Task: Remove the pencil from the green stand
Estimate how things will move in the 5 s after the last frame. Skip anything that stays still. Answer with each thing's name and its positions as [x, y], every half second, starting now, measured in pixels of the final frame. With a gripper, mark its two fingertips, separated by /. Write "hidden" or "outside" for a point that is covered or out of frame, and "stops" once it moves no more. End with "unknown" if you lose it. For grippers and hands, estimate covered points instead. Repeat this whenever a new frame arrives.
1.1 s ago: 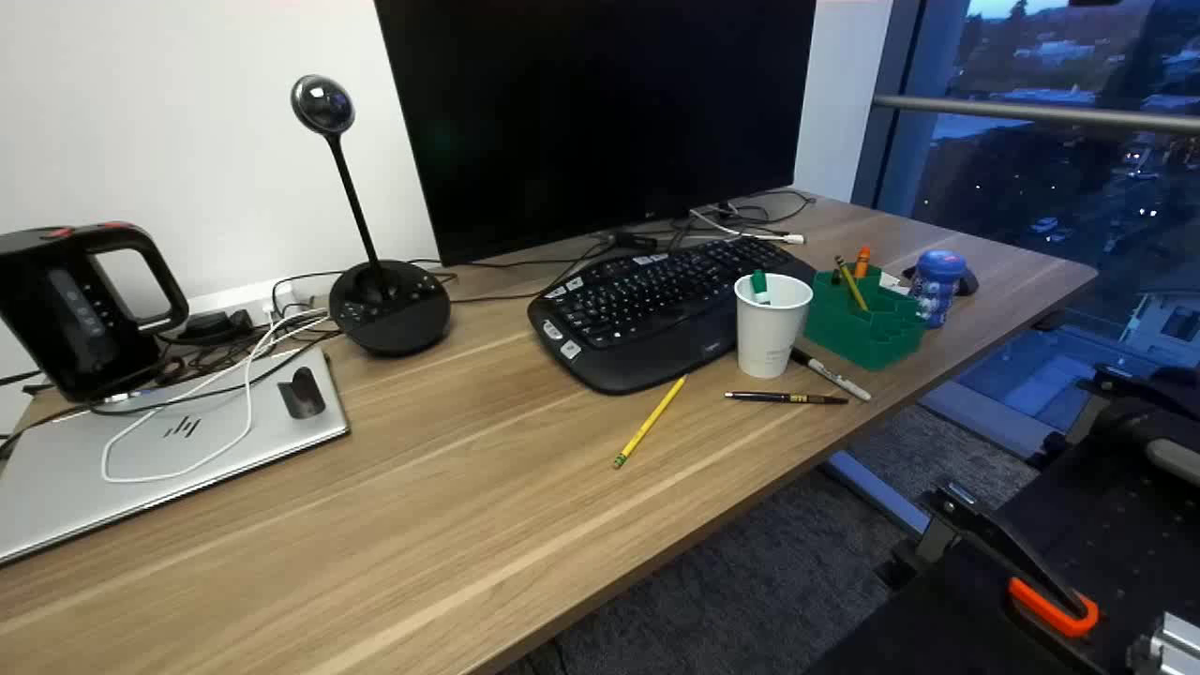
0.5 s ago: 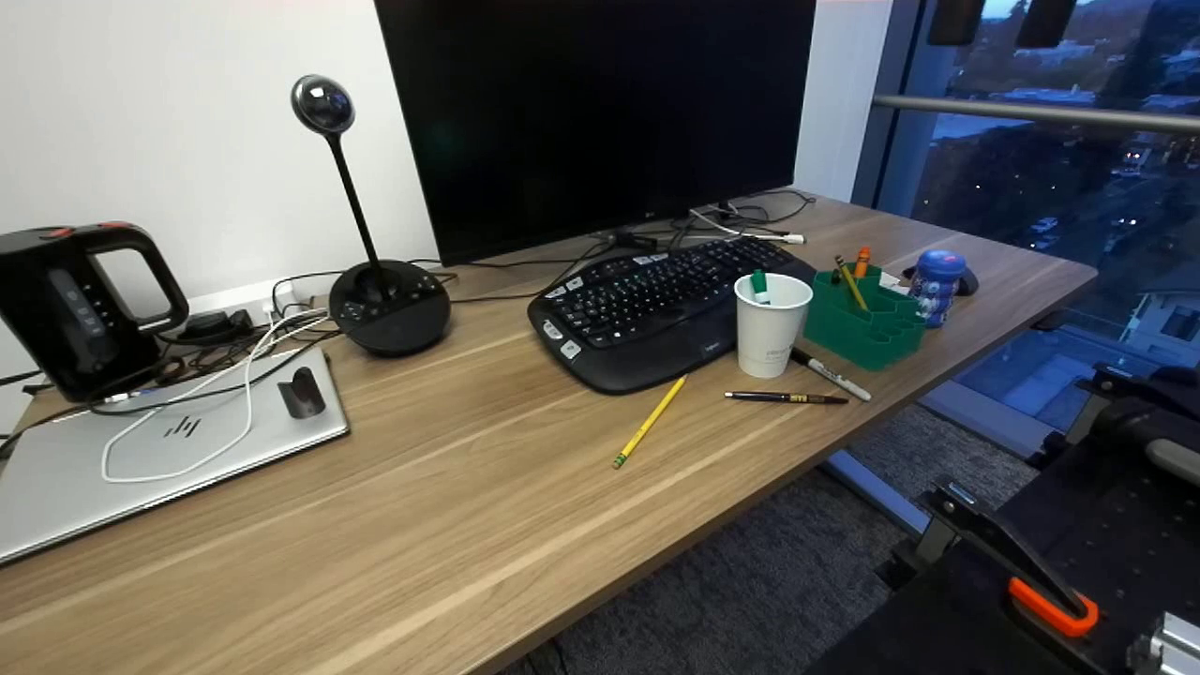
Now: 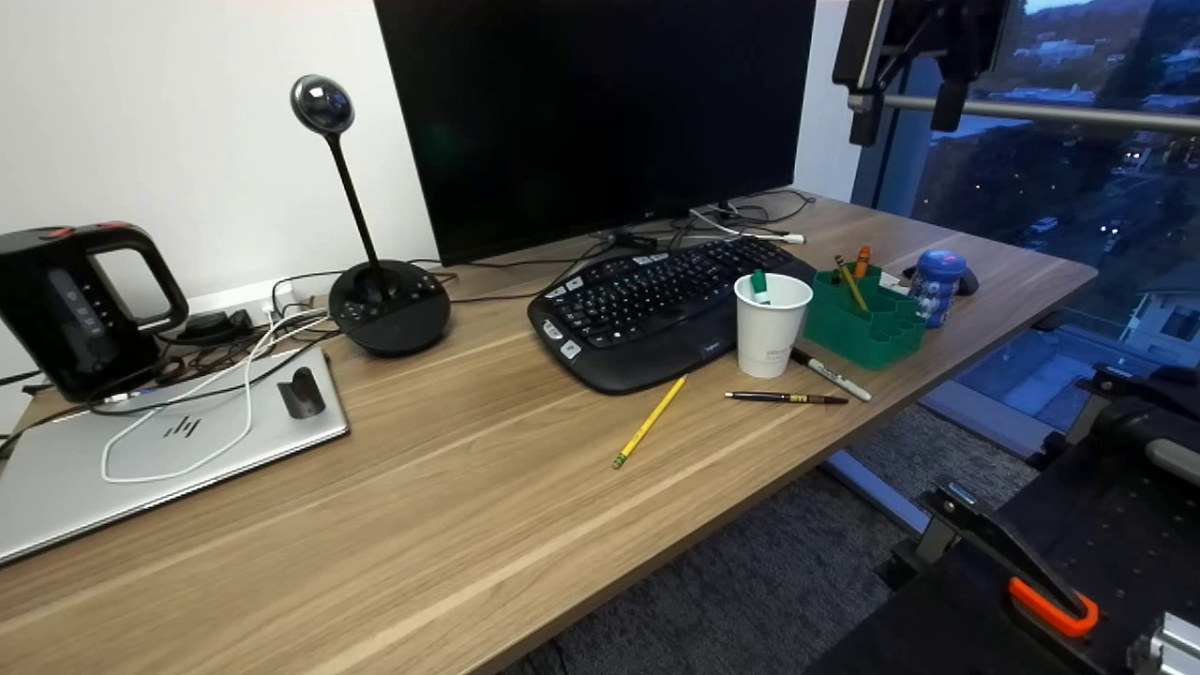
yellow pencil: [859, 298] [859, 298] [859, 298] [859, 298] [859, 298] [859, 299] [858, 297] [862, 288] [879, 269] [905, 210] [940, 168]
green desk organizer stand: [864, 317] [864, 317] [864, 317] [864, 317] [864, 317] [863, 317] [865, 324] [870, 333] [874, 335] [883, 339] [885, 339]
orange marker: [859, 276] [859, 276] [859, 276] [859, 276] [859, 276] [858, 276] [884, 290] [919, 307] [920, 304] [904, 298] [900, 296]
gripper: [941, 129]/[867, 143] [895, 191]/[824, 204] [882, 234]/[813, 247] [878, 253]/[809, 268] [868, 261]/[805, 275] [852, 271]/[827, 277] [851, 259]/[843, 261] [856, 257]/[849, 259] [869, 228]/[862, 230] [903, 163]/[896, 166] [949, 110]/[941, 112]

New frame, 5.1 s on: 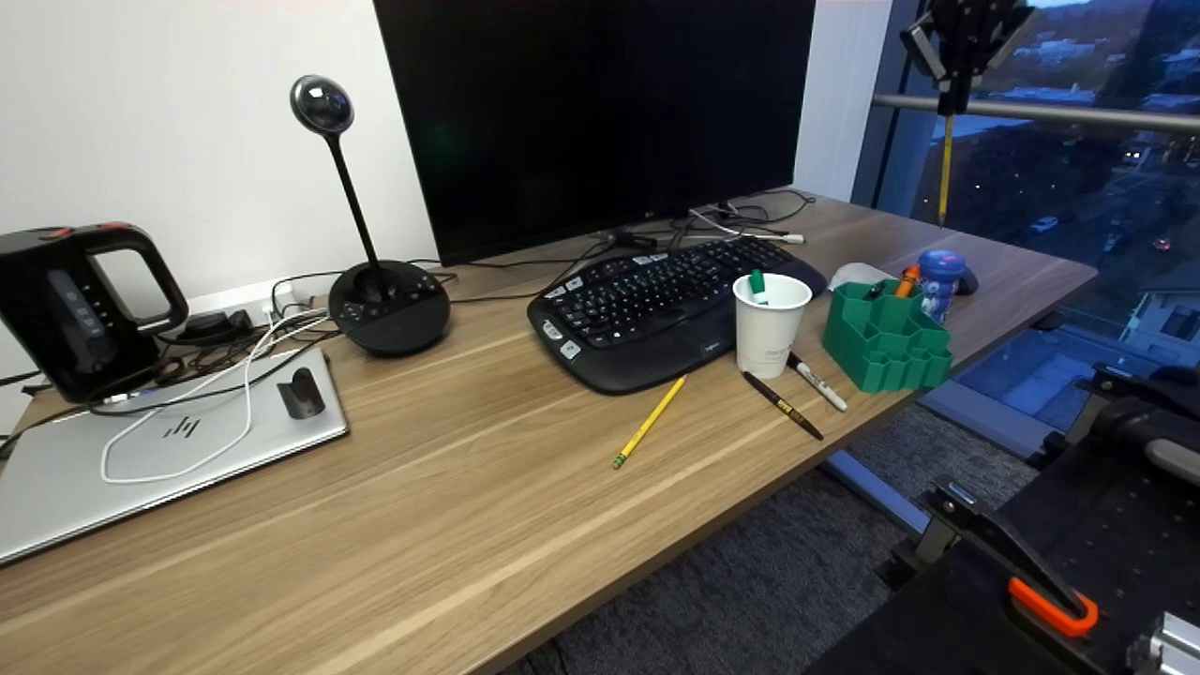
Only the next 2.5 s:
yellow pencil: [945, 163] [982, 192] [996, 230] [956, 256] [951, 268] [958, 292]
gripper: [956, 114]/[948, 115] [989, 147]/[981, 149] [988, 190]/[980, 193] [945, 219]/[939, 222] [935, 232]/[929, 234] [941, 222]/[904, 239]

